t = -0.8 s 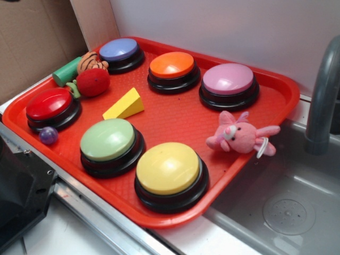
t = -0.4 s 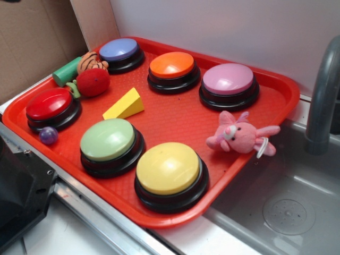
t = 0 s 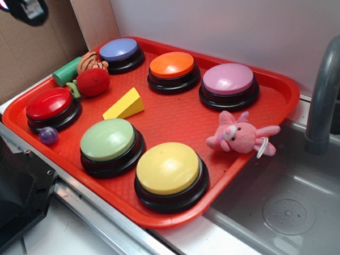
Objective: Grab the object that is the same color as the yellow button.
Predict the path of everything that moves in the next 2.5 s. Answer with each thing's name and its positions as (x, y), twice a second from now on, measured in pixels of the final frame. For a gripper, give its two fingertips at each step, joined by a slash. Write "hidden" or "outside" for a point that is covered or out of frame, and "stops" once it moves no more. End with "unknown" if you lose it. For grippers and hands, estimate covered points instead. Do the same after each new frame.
yellow wedge block: (126, 105) (126, 105) (126, 105) (126, 105) (126, 105) (113, 80)
robot's right gripper: (15, 9)/(39, 19) (77, 45)/(100, 59) (108, 76)/(130, 90) (121, 98)/(140, 112) (126, 105)/(141, 116) (115, 87)/(132, 96)

